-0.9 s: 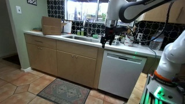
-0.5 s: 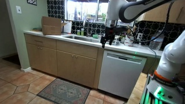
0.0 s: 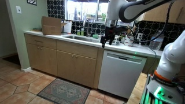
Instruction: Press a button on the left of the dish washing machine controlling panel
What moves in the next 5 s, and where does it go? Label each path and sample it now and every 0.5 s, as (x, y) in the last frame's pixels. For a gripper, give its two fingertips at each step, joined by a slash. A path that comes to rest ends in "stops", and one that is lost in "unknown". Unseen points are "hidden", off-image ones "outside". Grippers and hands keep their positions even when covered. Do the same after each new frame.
gripper: (110, 45)/(103, 47) (106, 44)/(99, 47) (107, 45)/(100, 48) (106, 50)/(101, 53) (108, 52)/(103, 55) (109, 53)/(104, 56) (109, 53)/(104, 56) (110, 54)/(107, 56) (109, 56)/(109, 56) stops

